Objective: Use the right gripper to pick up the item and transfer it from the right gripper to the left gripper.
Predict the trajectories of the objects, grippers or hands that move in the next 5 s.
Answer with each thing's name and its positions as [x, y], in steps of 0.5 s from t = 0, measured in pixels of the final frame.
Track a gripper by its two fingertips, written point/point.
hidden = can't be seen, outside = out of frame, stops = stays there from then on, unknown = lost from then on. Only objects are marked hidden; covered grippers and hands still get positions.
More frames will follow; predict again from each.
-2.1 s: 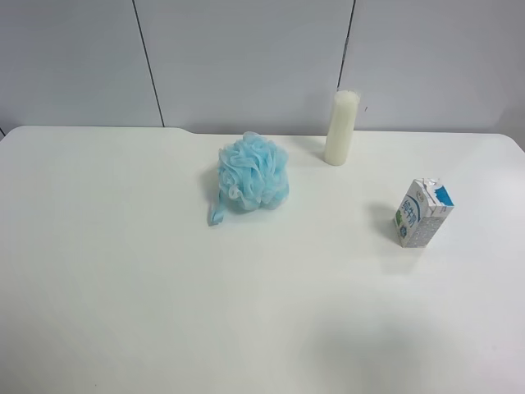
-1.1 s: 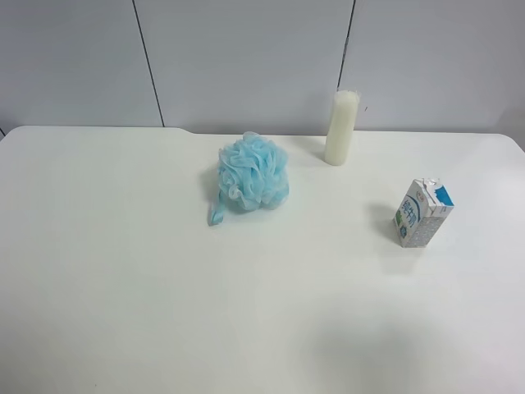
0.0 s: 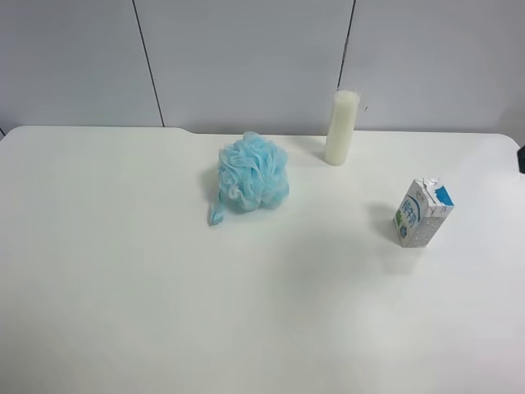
white and blue milk carton: [423, 213] [423, 213] [423, 213] [423, 213] [423, 213] [424, 213] [430, 206] [444, 172] [413, 163] [348, 167] [295, 164]
right gripper: [522, 173]/[523, 170] [458, 164]/[523, 159] [420, 180]/[493, 179] [403, 196]/[470, 193] [401, 210]/[456, 204] [405, 218]/[446, 208] [415, 209]/[447, 197] [428, 177]/[460, 163] [397, 170]/[422, 154] [336, 180]/[354, 157] [289, 179]/[301, 150]

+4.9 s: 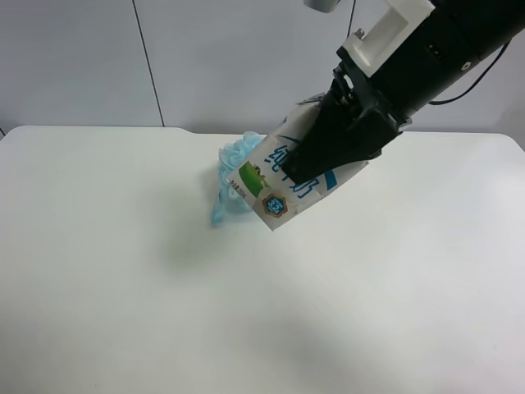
white and blue milk carton: [297, 163] [284, 165] [272, 167] [233, 204] [186, 187] [167, 177] [169, 176] [173, 179] [176, 180] [176, 183] [175, 184]
left gripper: outside outside [126, 291]/[102, 214] [151, 272]/[129, 196] [148, 293]/[127, 190] [163, 287]/[138, 184] [168, 268]/[145, 184] [166, 248]/[148, 187] [166, 238]/[150, 188] [165, 240]/[150, 190] [164, 242]/[149, 192]
right gripper: [290, 178]/[304, 150] [281, 182]/[291, 151] [272, 187]/[278, 152] [235, 230]/[241, 184] [189, 214]/[201, 170] [166, 206]/[183, 161] [158, 215]/[181, 151] [150, 231]/[182, 139] [152, 244]/[184, 130] [254, 233]/[273, 117] [404, 199]/[419, 90]

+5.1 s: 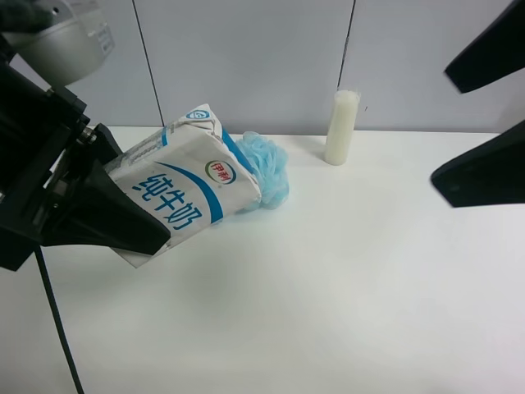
white and blue milk carton: [175, 185] [175, 185] [175, 184] [176, 181] [178, 169] [175, 145] [139, 153] [141, 188] [149, 210] [151, 215] [151, 215]
left gripper: [163, 243]/[148, 192] [163, 243]/[148, 192] [164, 242]/[149, 192] [166, 239]/[150, 188] [169, 226]/[153, 178] [171, 194]/[155, 154] [140, 187]/[123, 158] [143, 213]/[126, 190] [160, 224]/[136, 205] [156, 218]/[125, 198] [93, 198]/[58, 166]

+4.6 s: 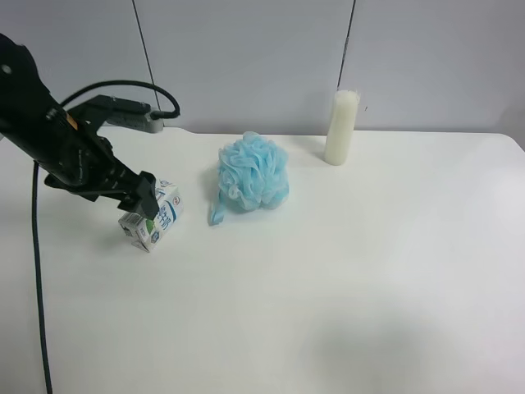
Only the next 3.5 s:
left gripper: [153, 215]/[120, 195] [73, 192]/[37, 156] outside outside outside outside outside outside

